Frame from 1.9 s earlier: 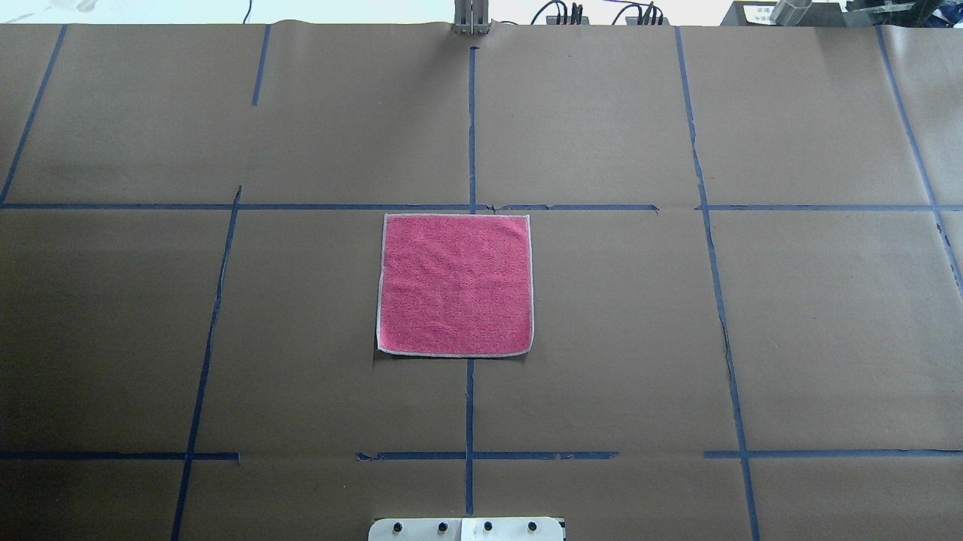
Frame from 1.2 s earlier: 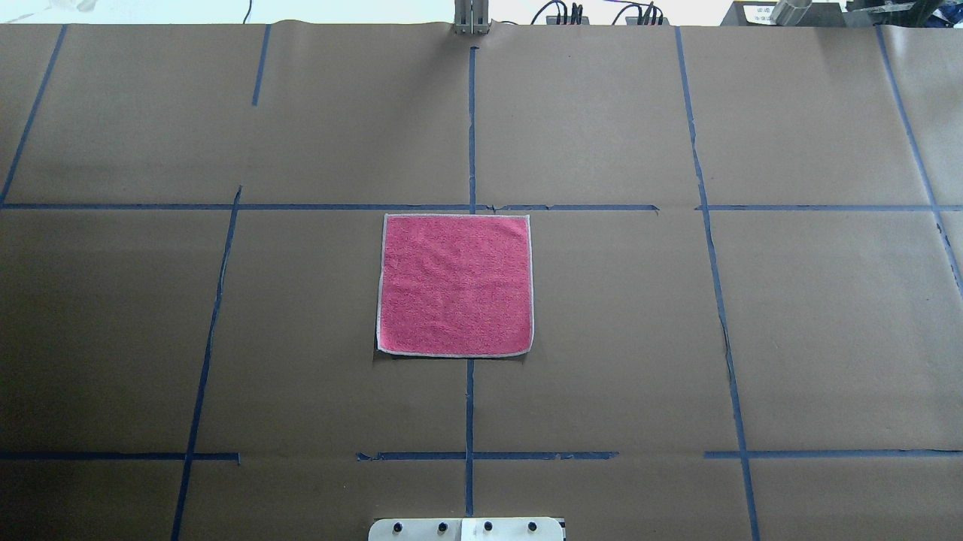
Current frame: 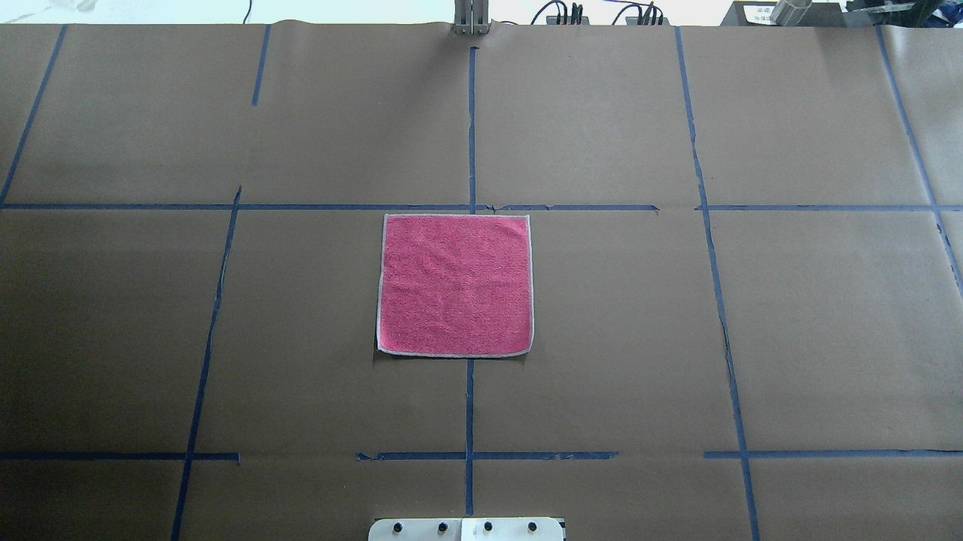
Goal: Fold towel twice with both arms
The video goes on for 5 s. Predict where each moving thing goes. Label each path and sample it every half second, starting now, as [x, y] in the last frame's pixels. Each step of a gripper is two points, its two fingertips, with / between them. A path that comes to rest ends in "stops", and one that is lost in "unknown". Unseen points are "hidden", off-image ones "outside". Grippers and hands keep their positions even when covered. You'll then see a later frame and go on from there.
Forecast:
robot's left gripper: outside outside [126, 211]/[191, 203] [265, 283]/[327, 268] [338, 336]/[391, 318] [365, 343]/[400, 330] [373, 353]/[401, 343] [374, 353]/[396, 346] [383, 350]/[384, 350] stops
robot's right gripper: outside outside outside [858, 176]/[909, 186] [767, 192]/[820, 205] [680, 203]/[734, 220] [661, 209]/[715, 227] [651, 212]/[705, 231] [648, 216]/[702, 234] [607, 250]/[661, 267] [526, 296]/[580, 314]

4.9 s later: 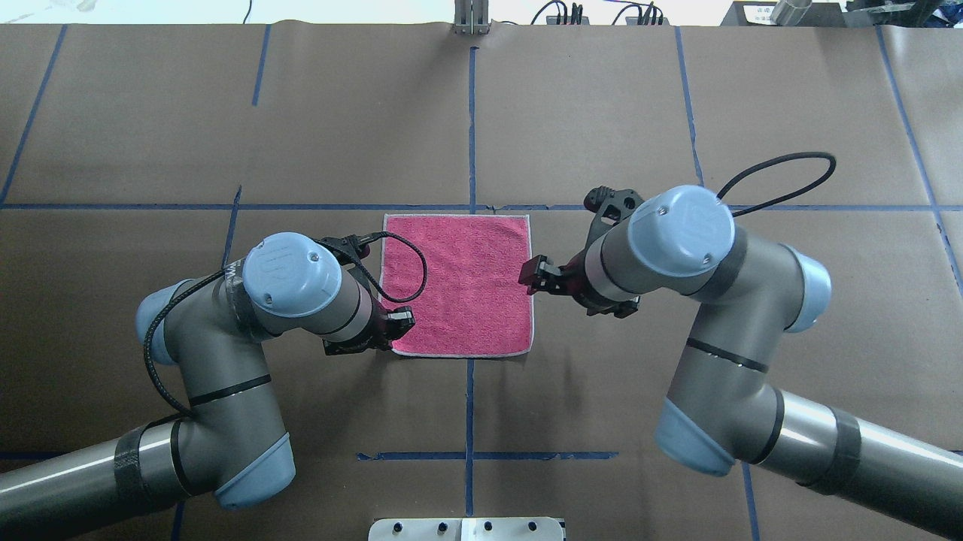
pink and grey towel: [456, 284] [456, 284] [456, 284] [456, 284] [456, 281] [456, 277] [456, 266] [455, 255] [454, 249] [454, 244] [454, 241]
robot's left gripper: [387, 345]/[387, 345] [387, 344]/[387, 344] [387, 344]/[387, 344] [387, 344]/[387, 343] [386, 338]/[386, 338] [383, 315]/[383, 315] [389, 295]/[389, 295] [391, 259]/[391, 259] [397, 241]/[397, 241] [393, 234]/[394, 234] [388, 228]/[388, 228]
robot's right gripper: [537, 288]/[592, 306] [510, 326]/[558, 341] [513, 342]/[549, 353] [521, 347]/[542, 353] [529, 349]/[530, 349] [529, 325]/[530, 325] [521, 282]/[521, 282] [519, 250]/[519, 250] [510, 225]/[511, 225] [519, 207]/[520, 207] [524, 207]/[524, 207]

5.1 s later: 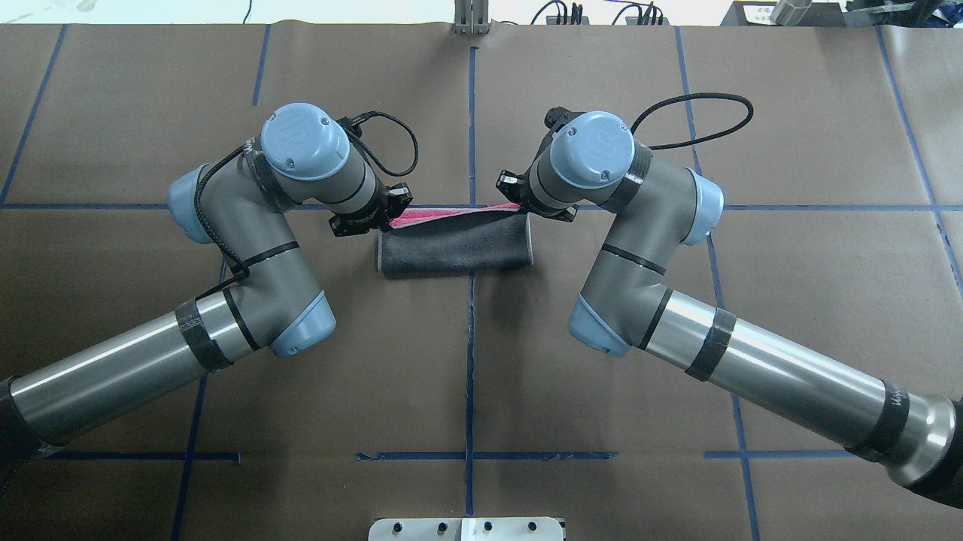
pink and grey towel: [454, 240] [454, 240] [454, 239] [454, 239] [454, 239] [454, 239] [454, 239] [458, 239] [472, 239] [487, 238] [498, 235]
robot's left gripper: [387, 228]/[387, 227] [387, 226]/[391, 224] [366, 228]/[409, 206] [368, 248]/[413, 219] [373, 264]/[411, 238] [372, 274]/[408, 249] [376, 280]/[403, 262] [392, 271]/[393, 271] [410, 259]/[411, 258] [474, 231]/[475, 230] [524, 218]/[525, 218]
robot's right gripper: [524, 208]/[524, 208] [520, 205]/[524, 208] [507, 190]/[543, 207] [541, 161]/[591, 185] [593, 150]/[649, 166] [624, 148]/[682, 163] [627, 148]/[685, 163] [629, 148]/[687, 163] [649, 160]/[708, 171] [696, 193]/[756, 202] [758, 218]/[819, 221]

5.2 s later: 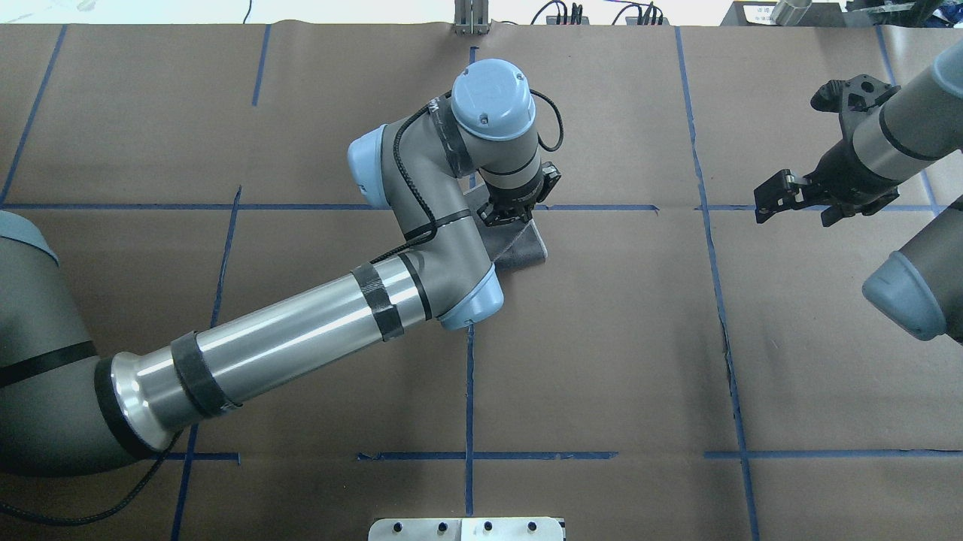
robot's left gripper: [538, 227]/[539, 226] [544, 246]/[563, 234] [512, 235]/[560, 204] [370, 213]/[420, 181] [176, 186]/[234, 165] outside/[15, 172] outside outside outside stops
robot's right gripper: [767, 219]/[828, 221] [769, 219]/[830, 221] [783, 212]/[844, 215] [867, 202]/[929, 200] outside outside outside outside outside outside outside

